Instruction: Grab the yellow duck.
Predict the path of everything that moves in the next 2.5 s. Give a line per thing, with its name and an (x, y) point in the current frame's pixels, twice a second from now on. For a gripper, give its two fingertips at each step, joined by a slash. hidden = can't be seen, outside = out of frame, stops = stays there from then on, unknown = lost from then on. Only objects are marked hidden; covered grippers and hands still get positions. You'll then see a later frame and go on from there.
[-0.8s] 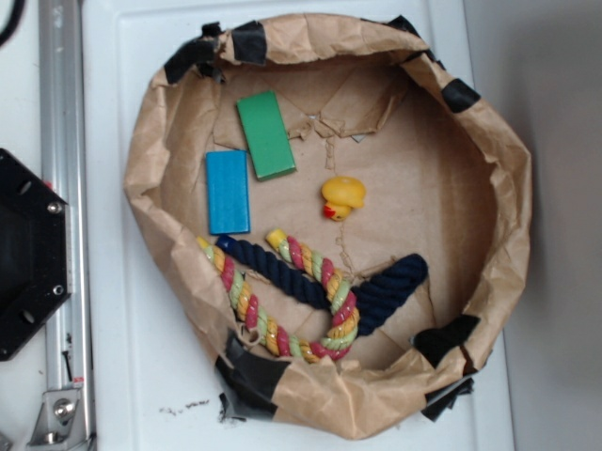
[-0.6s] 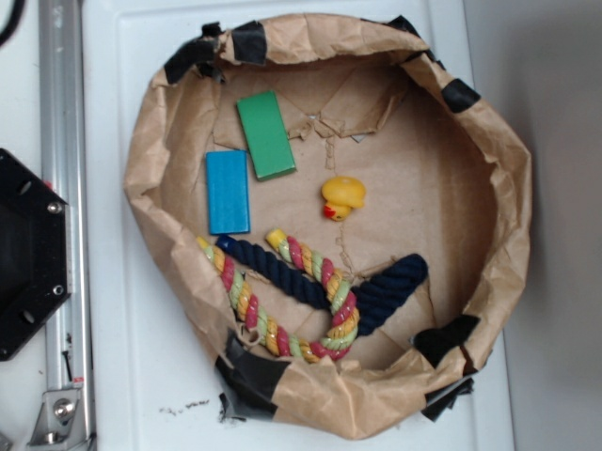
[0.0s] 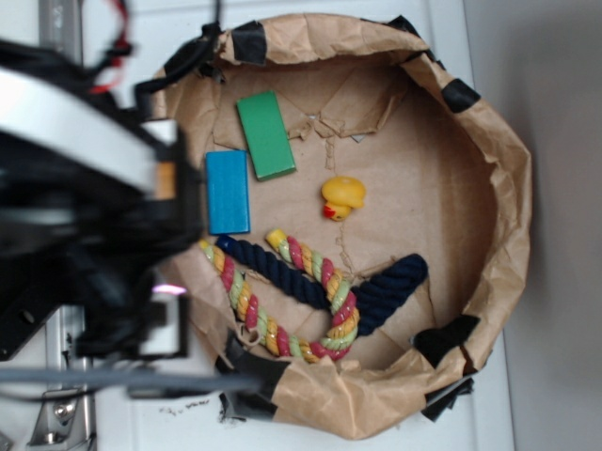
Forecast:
robot's right gripper: (154, 164)/(156, 286) (291, 137)/(298, 236) (322, 128)/(320, 225) (338, 94)/(337, 181) (356, 136)/(351, 196) (348, 141)/(347, 198)

